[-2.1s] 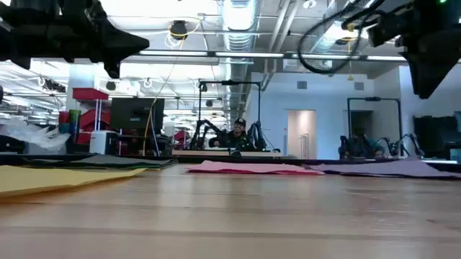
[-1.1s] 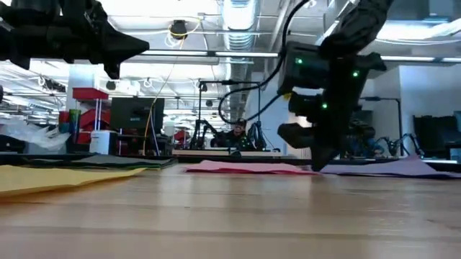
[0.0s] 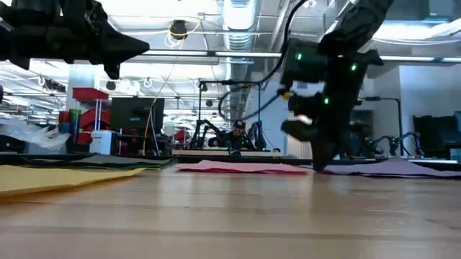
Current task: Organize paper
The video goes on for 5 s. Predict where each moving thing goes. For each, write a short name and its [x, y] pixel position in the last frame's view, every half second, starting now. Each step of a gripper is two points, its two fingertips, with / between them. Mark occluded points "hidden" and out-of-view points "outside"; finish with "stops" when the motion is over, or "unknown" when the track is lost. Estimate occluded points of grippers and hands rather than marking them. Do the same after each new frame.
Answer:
left gripper: [149, 47]/[149, 45] [149, 52]/[149, 49] [149, 51]/[149, 48] [149, 51]/[149, 48] [149, 52]/[149, 49] [149, 53]/[149, 50] [149, 53]/[149, 50] [149, 54]/[149, 51] [149, 55]/[149, 52] stops
right gripper: [316, 172]/[320, 172] [332, 168]/[336, 168] [322, 173]/[326, 173] [351, 174]/[355, 174] [353, 159]/[357, 159] [354, 167]/[358, 167] [346, 162]/[350, 162] [320, 156]/[324, 156] [302, 156]/[304, 156] [299, 164]/[302, 164] [298, 168]/[301, 168]

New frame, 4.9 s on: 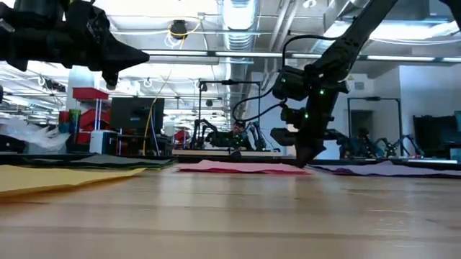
left gripper: [149, 58]/[149, 55] [149, 59]/[149, 56] [149, 59]/[149, 56] [149, 59]/[149, 56] [149, 59]/[149, 56] [149, 60]/[149, 57] [150, 62]/[150, 59] [150, 59]/[150, 56] [150, 52]/[150, 49] [145, 46]/[145, 43] [140, 39]/[140, 37]
right gripper: [298, 168]/[301, 168] [298, 168]/[301, 168] [297, 155]/[300, 155] [311, 166]/[314, 166] [309, 156]/[312, 156] [301, 156]/[304, 156] [306, 164]/[309, 164] [255, 108]/[258, 108] [171, 125]/[174, 125] [163, 138]/[167, 138] [155, 151]/[160, 150]

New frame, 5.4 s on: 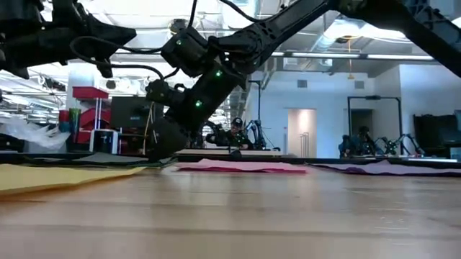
black paper sheet: [107, 160] [105, 159] [105, 159] [109, 153] [167, 129] [239, 99] [331, 119] [436, 170] [445, 186] stops
left gripper: [136, 35]/[136, 32] [136, 35]/[136, 32] [136, 35]/[136, 32] [132, 23]/[132, 20] [130, 19]/[130, 16] [128, 18]/[128, 15] [128, 19]/[128, 16] [130, 22]/[130, 19] [133, 34]/[133, 31] [136, 44]/[136, 41] [137, 53]/[137, 50]
right gripper: [148, 161]/[154, 160] [148, 168]/[155, 166] [149, 168]/[153, 168] [154, 141]/[157, 140] [214, 86]/[217, 86] [287, 25]/[291, 24] [371, 35]/[373, 35] [460, 94]/[460, 94] outside outside outside

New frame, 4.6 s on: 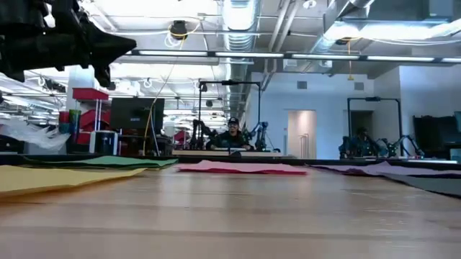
left gripper: [136, 45]/[136, 42] [138, 55]/[138, 52] [138, 59]/[138, 56] [139, 61]/[139, 58] [139, 61]/[139, 58] [139, 61]/[139, 58] [139, 61]/[139, 58] [137, 57]/[137, 54] [136, 51]/[136, 48] [137, 53]/[137, 50] [138, 55]/[138, 52]

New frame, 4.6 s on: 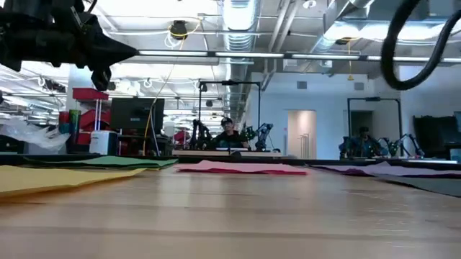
green paper sheet: [105, 162] [105, 162] [105, 162] [105, 162] [105, 162] [105, 162] [105, 160] [104, 160] [104, 156] [113, 141] [168, 150]
left gripper: [138, 53]/[138, 50] [138, 56]/[138, 53] [139, 58]/[139, 55] [139, 64]/[139, 61] [137, 79]/[137, 76] [137, 80]/[137, 77] [136, 82]/[136, 79] [136, 83]/[136, 80] [137, 76]/[137, 73] [139, 51]/[139, 49] [139, 53]/[139, 50]
right gripper: outside outside outside [166, 99]/[170, 101] [152, 142]/[157, 143] [143, 165]/[150, 164] [142, 165]/[148, 164] [143, 165]/[146, 164] [143, 152]/[146, 152] [170, 95]/[172, 95] [302, 63]/[304, 63]

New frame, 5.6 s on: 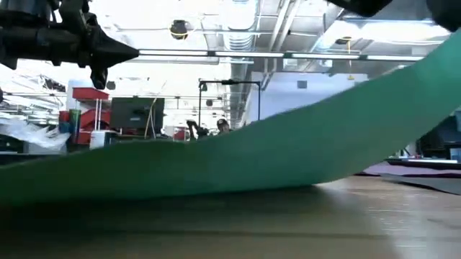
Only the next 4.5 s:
green paper sheet: [234, 160] [198, 200] [212, 212] [213, 212] [220, 212] [238, 214] stops
yellow paper stack: hidden [48, 180] [48, 180] [48, 180] [47, 180] [45, 180] [30, 178] stops
left gripper: [139, 55]/[139, 52] [118, 75]/[118, 72] [66, 98]/[69, 96] [0, 152]/[4, 151] [2, 180]/[5, 178] [0, 182]/[0, 181] [0, 181]/[0, 180] [0, 174]/[0, 173] [0, 177]/[0, 175] [0, 178]/[0, 177]
right gripper: [460, 25]/[460, 25] [436, 134]/[438, 130] [318, 132]/[324, 131] [245, 177]/[250, 178] [268, 186]/[274, 187] [293, 188]/[300, 189] stops

